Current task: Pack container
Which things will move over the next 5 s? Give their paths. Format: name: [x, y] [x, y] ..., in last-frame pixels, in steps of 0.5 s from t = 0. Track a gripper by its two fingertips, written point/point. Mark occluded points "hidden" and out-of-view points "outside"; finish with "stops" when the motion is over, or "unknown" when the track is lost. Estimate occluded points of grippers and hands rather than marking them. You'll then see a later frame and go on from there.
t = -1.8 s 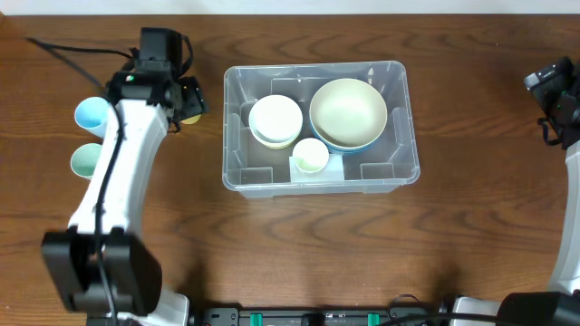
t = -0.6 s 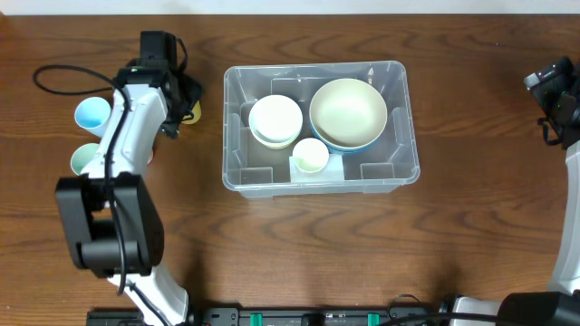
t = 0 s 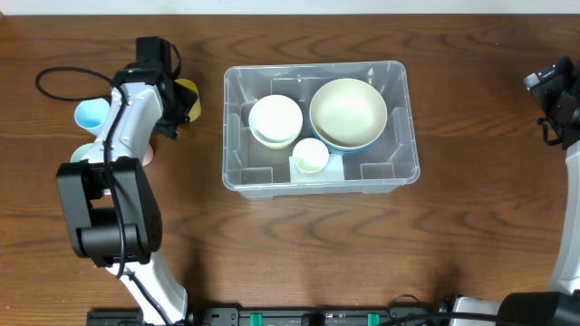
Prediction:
yellow cup: [185, 102] [187, 101] [188, 109] [185, 90] [270, 125] [285, 136] [299, 146] [311, 155] stops
robot's left gripper: [173, 126]/[185, 105] [175, 125]/[183, 111] [183, 125]/[183, 124] [175, 99]/[176, 98] [264, 122]/[265, 122] [295, 150]/[296, 150] [285, 143]/[305, 151] [268, 136]/[298, 145] [133, 70]/[187, 65] [118, 68]/[169, 67] [137, 87]/[179, 90]

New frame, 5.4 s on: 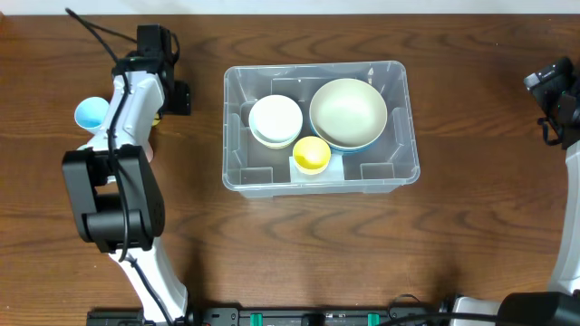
yellow cup: [140, 104] hidden hidden hidden hidden hidden [313, 151] stops
robot's left gripper: [142, 104]/[176, 106] [155, 113]/[156, 113] [159, 106]/[159, 106] [217, 76]/[219, 76] [314, 144]/[314, 145] [317, 158]/[321, 162] [282, 127]/[320, 159] [124, 118]/[185, 113] [117, 136]/[164, 123] [133, 138]/[176, 128] [148, 140]/[169, 136]

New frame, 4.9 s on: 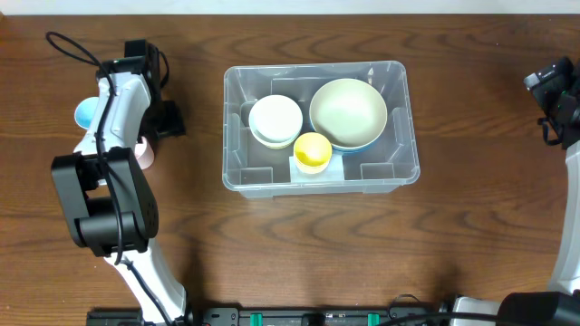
pink cup: [132, 149] [141, 146] [155, 122] hidden hidden [258, 158] [259, 162] stops
robot's left gripper: [142, 140]/[175, 134] [158, 140]/[159, 140] [170, 125]/[171, 125] [224, 113]/[225, 113] [269, 150]/[270, 150] [273, 163]/[274, 163] [274, 165]/[275, 165] [273, 167]/[274, 167] [269, 166]/[278, 168] [265, 149]/[282, 152] [168, 91]/[222, 88]

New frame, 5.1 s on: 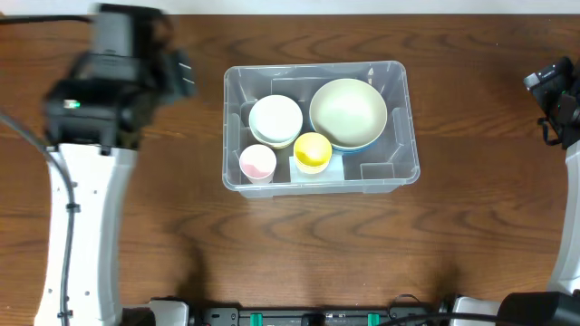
blue cup: hidden [97, 118] [97, 118] hidden [121, 111] [180, 98] [241, 138] [250, 149] [257, 159] stops
robot's left gripper: [120, 81]/[178, 69] [72, 84]/[120, 65] [90, 104]/[133, 91] [117, 110]/[118, 110] [130, 101]/[131, 100] [207, 88]/[208, 88] [260, 145]/[261, 145] [261, 160]/[263, 160] [243, 152]/[281, 162] [132, 120]/[186, 112] [77, 144]/[115, 117]

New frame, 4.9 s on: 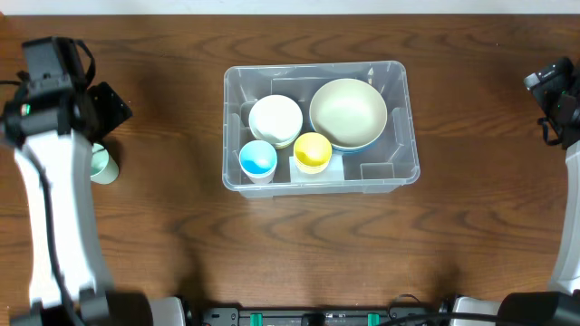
green cup: [94, 163] [94, 163] [111, 160] [156, 137] [199, 85] hidden [257, 147] [256, 150] [255, 154] hidden [255, 155]
robot's left gripper: [71, 139]/[111, 111] [95, 161]/[129, 140] [123, 159]/[124, 159] [170, 129]/[171, 128] [238, 98]/[239, 98] [283, 137]/[284, 137] [275, 151]/[275, 151] [269, 157]/[270, 158] [249, 158]/[282, 170] [241, 164]/[284, 177] [249, 148]/[293, 159]

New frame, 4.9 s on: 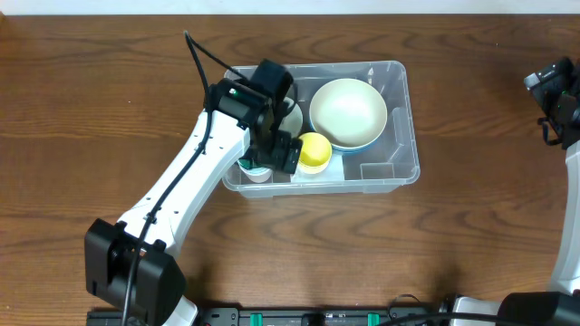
robot's left gripper: [246, 155]/[289, 166] [226, 94]/[278, 104] [127, 99]/[196, 105] [98, 180]/[166, 179] [141, 172]/[199, 179] [169, 173]/[219, 182] [178, 180]/[224, 188] stops
robot's right gripper: [547, 79]/[576, 125] [548, 79]/[576, 125] [548, 79]/[576, 125] [548, 79]/[576, 125] [547, 79]/[576, 125] [547, 79]/[576, 125] [547, 79]/[576, 125] [548, 79]/[576, 125] [547, 79]/[576, 125] [536, 74]/[567, 119] [519, 90]/[556, 135]

